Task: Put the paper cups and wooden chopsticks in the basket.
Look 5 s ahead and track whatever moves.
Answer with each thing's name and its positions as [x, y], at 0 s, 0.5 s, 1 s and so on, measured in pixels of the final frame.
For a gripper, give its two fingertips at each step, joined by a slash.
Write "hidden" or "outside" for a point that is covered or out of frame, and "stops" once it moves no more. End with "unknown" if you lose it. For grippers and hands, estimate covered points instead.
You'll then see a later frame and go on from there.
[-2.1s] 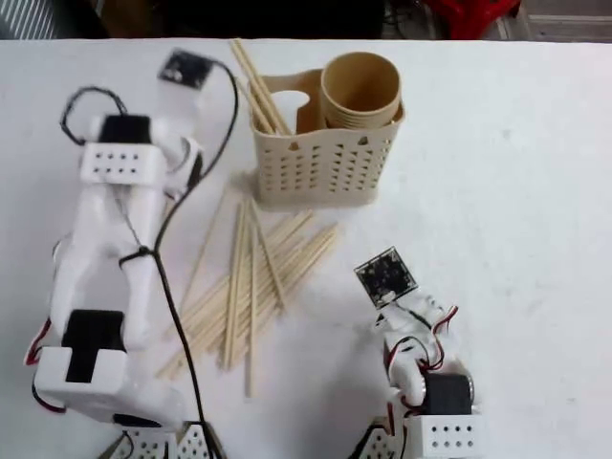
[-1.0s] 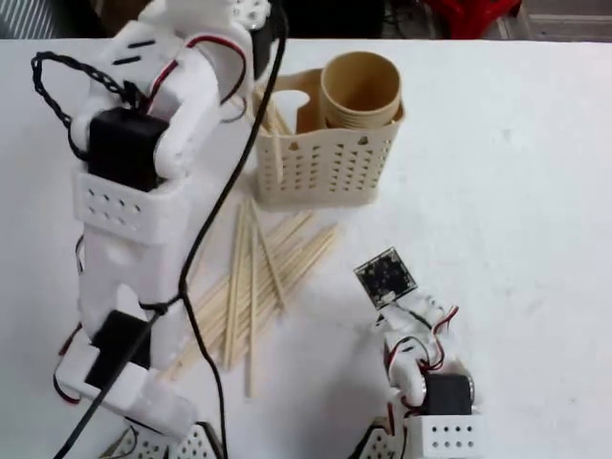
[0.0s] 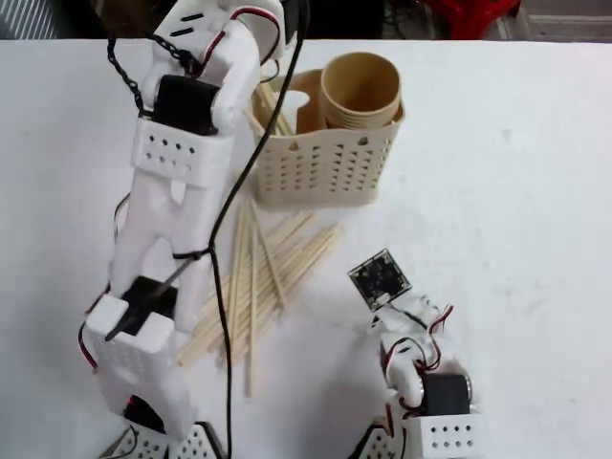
wooden chopstick: [260, 53] [270, 53] [278, 62] [274, 69] [311, 99] stops
wooden chopstick: hidden hidden hidden [205, 249] [205, 249] [205, 249] [205, 249] [205, 249] [205, 249] [205, 249] [191, 235]
left gripper: [264, 19]/[274, 21] [274, 27]/[283, 29] [275, 48]/[285, 50] [269, 50]/[278, 50] [256, 24]/[278, 23] [213, 114]/[237, 116] [170, 203]/[196, 209] [168, 240]/[194, 248] [189, 228]/[213, 236] [204, 229]/[223, 236] [194, 223]/[208, 228]

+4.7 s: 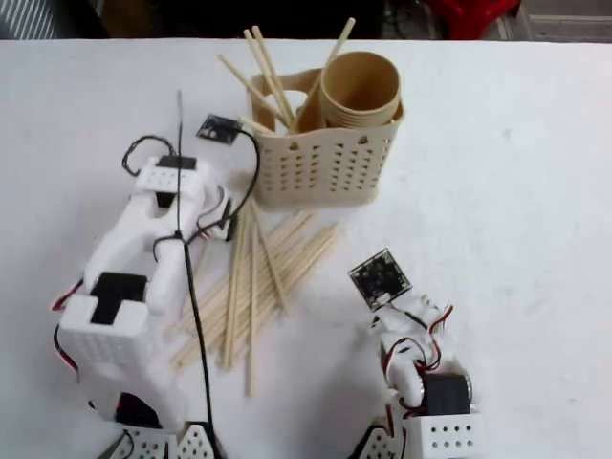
wooden chopstick: [205, 249] [182, 226] [176, 181] [234, 68] [290, 65] [292, 78] [294, 92] [295, 102] stops
wooden chopstick: [234, 286] [234, 286] [234, 286] [234, 286] [234, 286] [234, 286] [234, 286] [234, 285] [230, 282] [227, 279] [213, 268]
wooden chopstick: [241, 279] [241, 279] [241, 279] [241, 279] [241, 279] [241, 279] [241, 279] [240, 279] [237, 278] [233, 278] [215, 273]
wooden chopstick: [253, 309] [253, 309] [253, 309] [253, 309] [253, 309] [253, 309] [253, 309] [253, 309] [250, 308] [247, 307] [231, 309]
wooden chopstick: [269, 254] [269, 254] [269, 254] [269, 254] [269, 254] [269, 254] [269, 254] [267, 254] [258, 254] [248, 254] [228, 254]
left gripper: [209, 235]/[226, 241] [184, 216]/[196, 220] [175, 172]/[184, 175] [233, 55]/[243, 57] [282, 34]/[294, 37] [235, 87]/[253, 91] [189, 140]/[212, 145] [156, 187]/[185, 193] [183, 214]/[210, 223] [209, 242]/[235, 253] [212, 257]/[234, 268]

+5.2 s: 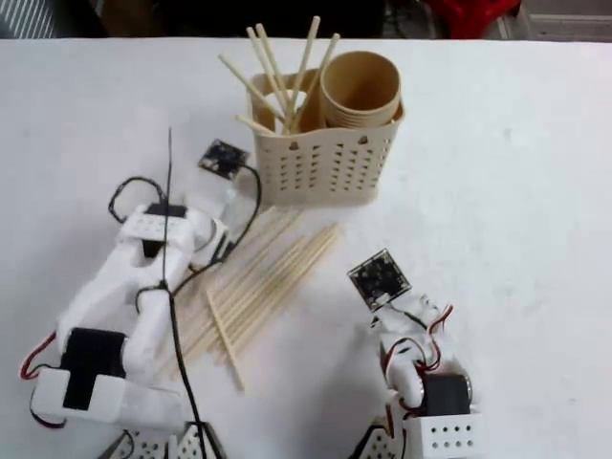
wooden chopstick: [305, 107] [305, 107] [305, 107] [305, 107] [305, 107] [305, 107] [293, 109] [302, 122] [307, 115] stops
wooden chopstick: [295, 102] [295, 102] [295, 102] [295, 102] [295, 102] [295, 102] [286, 103] [293, 113] [302, 114] stops
wooden chopstick: [199, 256] [197, 254] [196, 218] [176, 107] [263, 64] [283, 58] [278, 64] [261, 79] [262, 83] [261, 85] [267, 76]
wooden chopstick: [196, 268] [192, 266] [178, 258] [150, 262] [152, 262] hidden hidden hidden hidden hidden hidden
wooden chopstick: [214, 312] [202, 318] [203, 321] [188, 328] stops
stack of brown paper cups: [359, 99] [359, 99] [359, 99] [359, 99] [359, 99] [359, 99] [354, 102] [363, 119] stops
left gripper: [198, 256]/[214, 265] [195, 255]/[205, 261] [190, 223]/[199, 228] [169, 124]/[180, 127] [257, 21]/[270, 22] [284, 13]/[296, 14] [278, 37]/[289, 38] [258, 53]/[270, 54] [258, 58]/[270, 58] [258, 67]/[270, 67] [262, 54]/[275, 53]

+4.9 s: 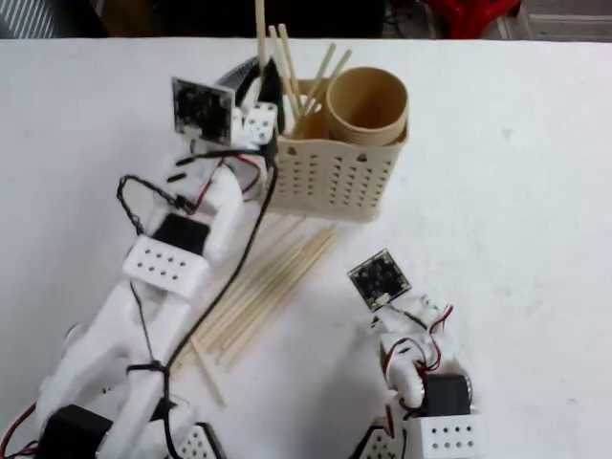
wooden chopstick: [262, 78] [279, 69] [280, 95] [282, 115] stops
wooden chopstick: hidden hidden hidden [151, 262] [149, 260] [146, 255] [146, 251] [143, 247] [154, 173] [165, 99] [232, 77]
left gripper: [258, 57]/[271, 57] [274, 44]/[286, 42] [277, 48]/[295, 48] [205, 24]/[233, 24] [149, 91]/[178, 96] [134, 234]/[160, 248] [140, 228]/[164, 240] [151, 227]/[160, 231] [157, 141]/[167, 144] [164, 55]/[174, 57] [227, 38]/[238, 40]

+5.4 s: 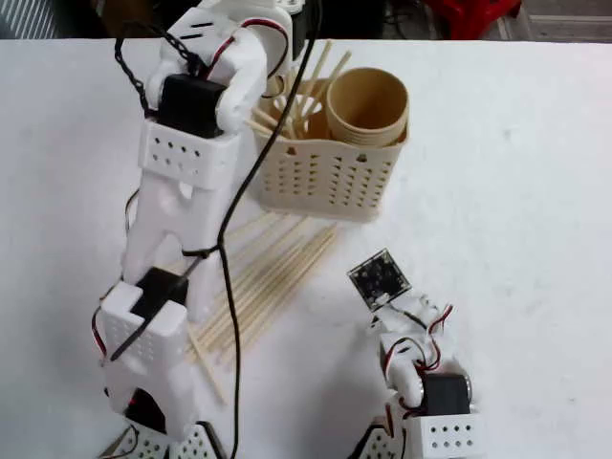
wooden chopstick: [285, 59] [290, 96] [291, 107] [291, 108] [291, 108] [291, 108] [291, 108] [291, 108] [293, 103] stops
wooden chopstick: [185, 329] [185, 329] [185, 329] [185, 329] [186, 329] [186, 329] [186, 329] [204, 323] [174, 294] [146, 220] [115, 129]
wooden chopstick: [200, 256] [200, 256] [200, 256] [200, 256] [200, 256] [200, 256] [200, 256] [208, 258] [177, 241] hidden hidden
left gripper: [278, 24]/[289, 26] [266, 24]/[289, 27] [171, 32]/[199, 35] [79, 146]/[110, 144] [100, 244]/[133, 246] [114, 262]/[147, 265] [156, 269]/[185, 273] [175, 273]/[188, 277] [170, 244]/[181, 247] [147, 170]/[157, 172] [103, 63]/[115, 63]

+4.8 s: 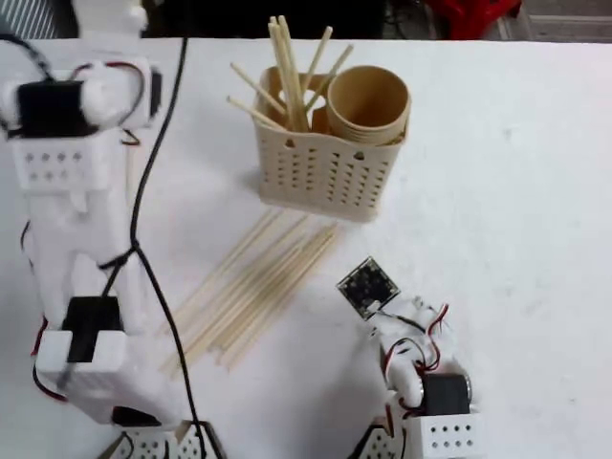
wooden chopstick: [130, 158] [99, 112] [111, 155] [134, 173] [158, 181] [169, 187] [171, 205] [173, 242] [181, 256] [189, 250] [190, 246]
wooden chopstick: hidden [81, 81] [102, 116] [133, 150] [165, 181] [176, 198] [174, 214] [177, 248] [187, 260] [194, 255] [193, 250]
left gripper: [126, 107]/[137, 109] [72, 30]/[85, 27] [95, 97]/[108, 96] [125, 148]/[138, 149] [152, 188]/[164, 190] [162, 206]/[174, 210] [162, 222]/[175, 228] [159, 253]/[176, 263] [173, 249]/[193, 259] [191, 235]/[210, 244] [195, 233]/[209, 241]

